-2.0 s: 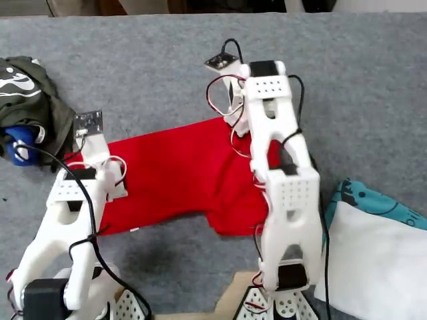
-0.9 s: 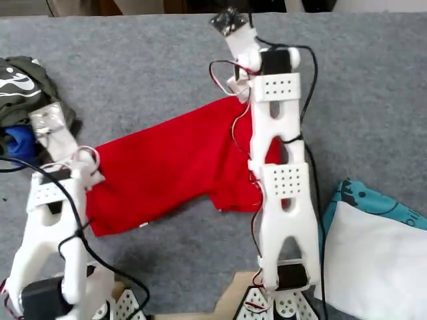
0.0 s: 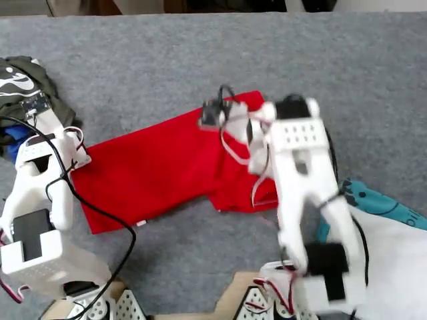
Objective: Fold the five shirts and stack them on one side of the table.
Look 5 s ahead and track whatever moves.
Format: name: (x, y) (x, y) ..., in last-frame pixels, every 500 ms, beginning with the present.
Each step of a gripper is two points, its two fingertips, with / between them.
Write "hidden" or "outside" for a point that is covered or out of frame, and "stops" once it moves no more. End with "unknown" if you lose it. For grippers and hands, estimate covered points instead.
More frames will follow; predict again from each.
red shirt: (180, 162) (180, 162) (180, 162) (180, 162) (180, 162) (180, 162) (180, 162) (178, 162) (176, 161) (173, 161) (170, 161)
right gripper: (270, 168)/(275, 153) (281, 198)/(283, 179) (281, 201)/(288, 184) (272, 213)/(278, 193) (263, 225)/(267, 202) (257, 219)/(258, 207) (254, 208)/(254, 202) (249, 191)/(249, 187) (241, 171)/(241, 167) (232, 153)/(231, 149) (225, 143)/(223, 137)

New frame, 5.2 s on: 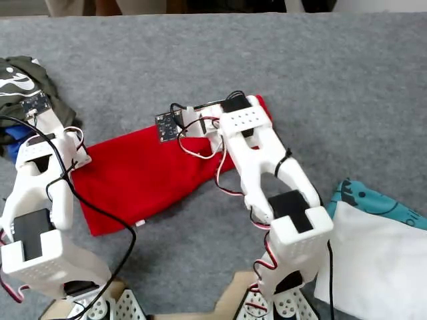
red shirt: (170, 161) (170, 161) (170, 161) (170, 161) (170, 161) (170, 161) (170, 161) (169, 160) (168, 157) (184, 148) (201, 143)
left gripper: (69, 171)/(75, 168) (69, 171)/(75, 168) (69, 171)/(75, 168) (67, 170)/(74, 166) (66, 177)/(81, 169) (67, 189)/(93, 177) (69, 199)/(102, 184) (73, 196)/(98, 187) (91, 168)/(96, 166) (143, 134)/(148, 133) (205, 126)/(209, 126)
right gripper: (223, 138)/(222, 133) (233, 141)/(232, 131) (215, 146)/(219, 135) (227, 130)/(234, 121) (259, 116)/(268, 109) (285, 112)/(294, 107) (306, 109)/(315, 105) (307, 108)/(316, 104) (318, 108)/(328, 105) (344, 107)/(354, 107) (344, 107)/(354, 107)

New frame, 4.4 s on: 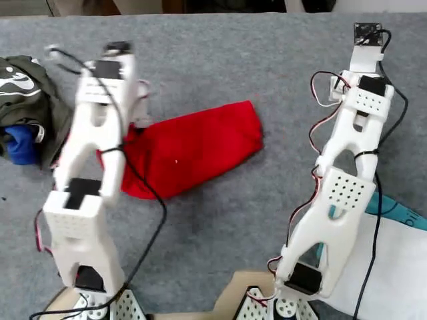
red shirt: (180, 149) (197, 144) (210, 141) (215, 140) (215, 140) (215, 140) (215, 141) (216, 141) (219, 144) stops
left gripper: (130, 135)/(135, 135) (192, 128)/(197, 128) (236, 123)/(243, 123) (217, 112)/(230, 111) (163, 101)/(179, 96) (137, 109)/(150, 104) (111, 117)/(120, 111) stops
right gripper: (344, 107)/(354, 107) (344, 107)/(354, 107) (344, 107)/(354, 107) (344, 107)/(354, 107) (323, 108)/(332, 108) (270, 111)/(278, 108) (218, 113)/(223, 109) (233, 121)/(238, 117) (259, 134)/(264, 130) (262, 136)/(267, 133) (248, 131)/(252, 127)

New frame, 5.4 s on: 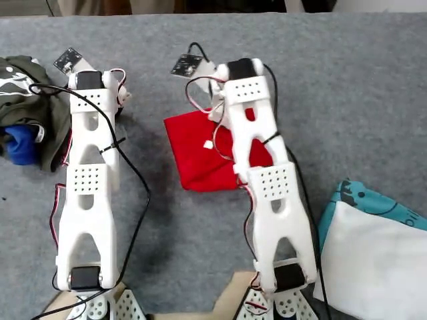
left gripper: (111, 117)/(120, 111) (111, 117)/(120, 111) (111, 117)/(120, 111) (111, 117)/(120, 111) (111, 117)/(120, 111) (111, 117)/(120, 111) (117, 118)/(127, 112) (134, 120)/(144, 115) (161, 123)/(170, 121) (161, 126)/(168, 124) (158, 127)/(165, 125)
right gripper: (237, 126)/(241, 122) (252, 130)/(256, 126) (262, 133)/(266, 129) (249, 138)/(253, 134) (255, 154)/(259, 150) (262, 171)/(267, 168) (266, 166)/(271, 163) (270, 134)/(275, 132) (270, 124)/(276, 122) (271, 114)/(276, 112) (269, 132)/(274, 130)

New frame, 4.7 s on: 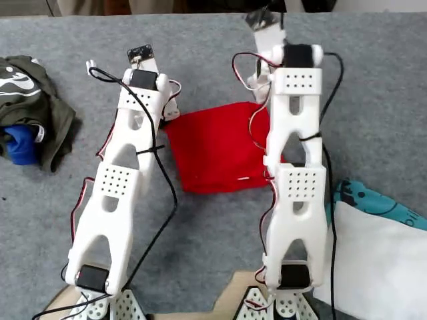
right gripper: (271, 110)/(276, 108) (268, 147)/(273, 145) (268, 175)/(273, 173) (285, 174)/(290, 172) (301, 182)/(310, 179) (284, 192)/(301, 191) (260, 183)/(283, 188) (256, 169)/(278, 181) (256, 164)/(274, 177) (260, 162)/(270, 169) (266, 163)/(273, 168)

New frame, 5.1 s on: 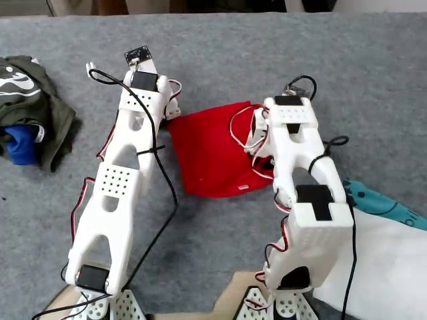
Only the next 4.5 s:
red shirt: (228, 149) (230, 151) (230, 152) (229, 150) (226, 146) (225, 144) (225, 143) (225, 142) (225, 141) (228, 139)
left gripper: (159, 127)/(165, 125) (159, 127)/(165, 125) (159, 127)/(165, 125) (159, 127)/(165, 125) (159, 127)/(165, 125) (159, 126)/(165, 124) (157, 125)/(168, 122) (162, 125)/(185, 116) (170, 123)/(180, 117) (178, 110)/(183, 106)
right gripper: (268, 164)/(274, 168) (263, 158)/(282, 167) (260, 157)/(279, 169) (257, 155)/(271, 166) (262, 154)/(269, 160) (263, 154)/(269, 159) (265, 153)/(270, 157) (265, 153)/(270, 157) (265, 153)/(270, 157) (269, 153)/(274, 157)

